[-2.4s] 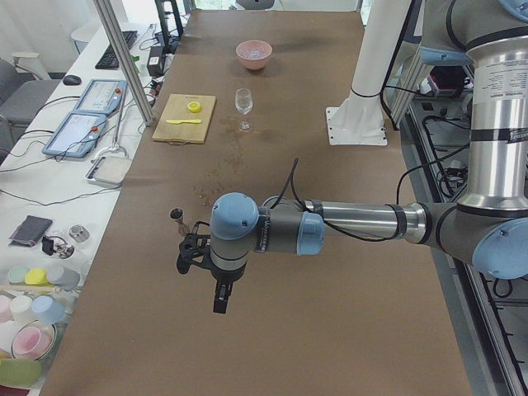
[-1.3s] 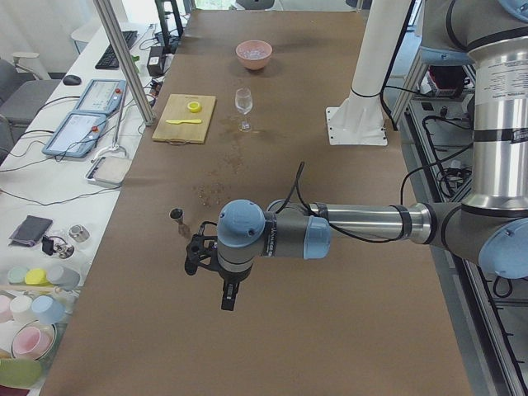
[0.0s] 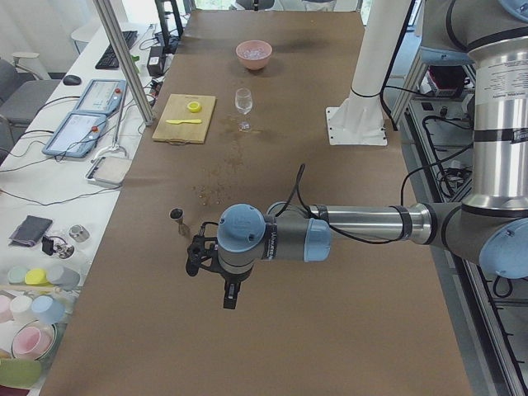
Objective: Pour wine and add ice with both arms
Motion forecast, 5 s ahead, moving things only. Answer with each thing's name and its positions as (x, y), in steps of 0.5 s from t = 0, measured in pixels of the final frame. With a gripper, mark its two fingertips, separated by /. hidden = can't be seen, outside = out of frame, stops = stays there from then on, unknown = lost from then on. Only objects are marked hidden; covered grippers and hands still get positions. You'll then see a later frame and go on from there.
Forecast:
robot's left gripper: (230, 300)/(236, 267) (225, 289)/(233, 257) (214, 254)/(225, 228) (201, 246)/(211, 221) (197, 232)/(208, 209) (188, 223)/(200, 201) (189, 226)/(199, 209) (184, 223)/(193, 205) (179, 229)/(188, 210) (175, 230)/(182, 210) (176, 231)/(181, 211)

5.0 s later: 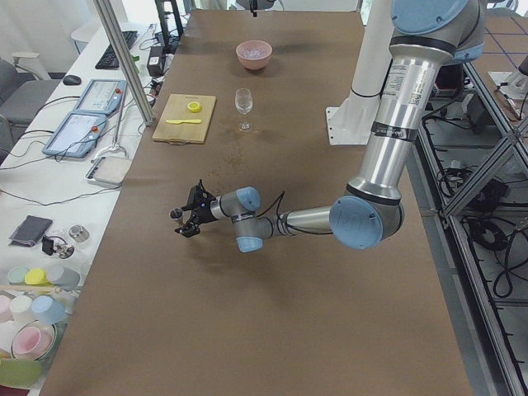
steel jigger: (179, 222) (179, 219) (178, 216) (179, 207) (186, 169) (206, 136) (225, 104) (228, 100) (230, 96) stops
robot's left gripper: (176, 231)/(182, 211) (174, 231)/(180, 211) (173, 230)/(177, 214) (173, 214)/(175, 208) (179, 175)/(182, 169) (192, 144)/(195, 139) (219, 105)/(223, 102) (233, 94)/(236, 94) (231, 90)/(234, 91) (227, 90)/(231, 92) (227, 94)/(230, 98)

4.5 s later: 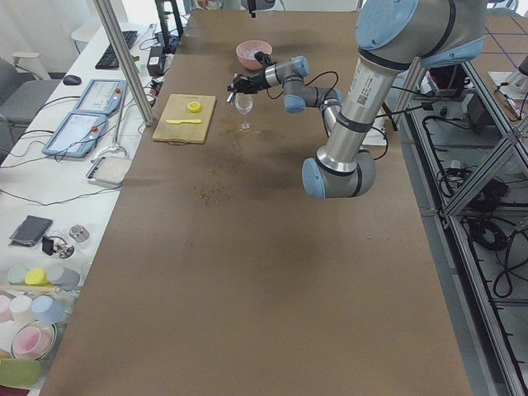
steel jigger: (233, 92) (232, 95) (231, 98) (231, 98) (230, 95) (230, 93) (218, 112) (199, 144) (181, 176) (181, 204) (187, 218)
robot's left gripper: (227, 90)/(231, 93) (227, 95)/(230, 98) (227, 96)/(230, 100) (226, 94)/(230, 99) (227, 94)/(231, 99) (227, 92)/(230, 97) (219, 97)/(222, 99) (204, 130)/(207, 127) (174, 179)/(177, 174) (175, 213)/(177, 207) (185, 223)/(187, 217)

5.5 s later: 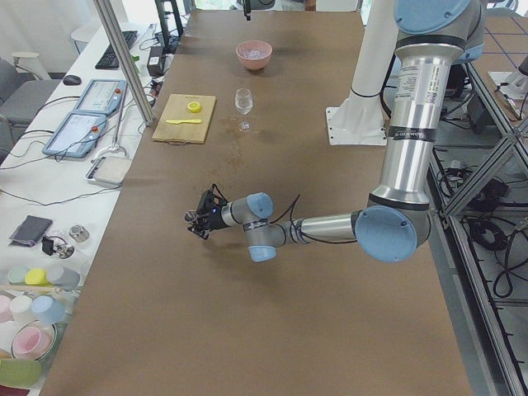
robot's left gripper: (189, 230)/(192, 223) (190, 236)/(196, 218) (197, 243)/(205, 222) (221, 248)/(229, 226) (226, 260)/(230, 234) stops
robot's right gripper: (248, 24)/(246, 19) (248, 24)/(245, 20) (246, 24)/(244, 20) (243, 25)/(241, 21) (240, 37)/(238, 31) (248, 48)/(246, 41) (252, 53)/(249, 46) (255, 57)/(251, 51) (255, 59)/(252, 53) (254, 58)/(252, 55) (251, 52)/(250, 50)

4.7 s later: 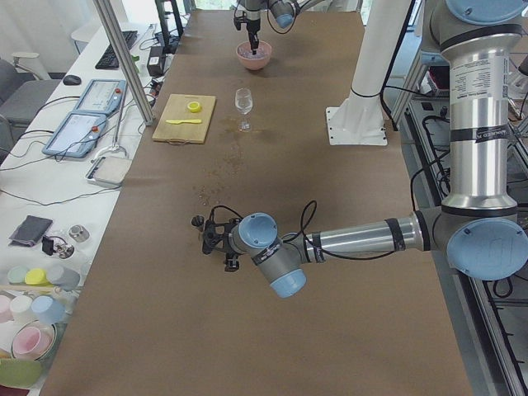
clear ice cube: (254, 54) (253, 60) (251, 68) (247, 81) (245, 88) (245, 91) (244, 99) (243, 107) stops
robot's left gripper: (226, 262)/(229, 235) (226, 262)/(229, 235) (226, 266)/(229, 238) (225, 268)/(228, 240) (224, 267)/(227, 239) (224, 267)/(227, 240) (225, 270)/(227, 243) (222, 287)/(229, 260) (220, 290)/(228, 264) (222, 285)/(227, 257) (224, 261)/(227, 233)
robot's right gripper: (253, 57)/(252, 54) (250, 53)/(248, 50) (251, 74)/(251, 72) (245, 89)/(246, 86) (244, 91)/(245, 88) (244, 92)/(246, 87) (243, 86)/(246, 79) (246, 56)/(247, 49) (251, 34)/(249, 27) (253, 22)/(249, 15) (255, 17)/(251, 10)

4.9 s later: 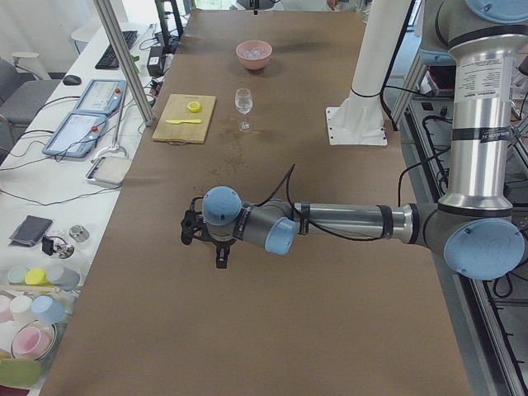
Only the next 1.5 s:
robot's left gripper: (223, 262)/(226, 234) (233, 272)/(237, 243) (230, 287)/(235, 258) (222, 290)/(230, 261)

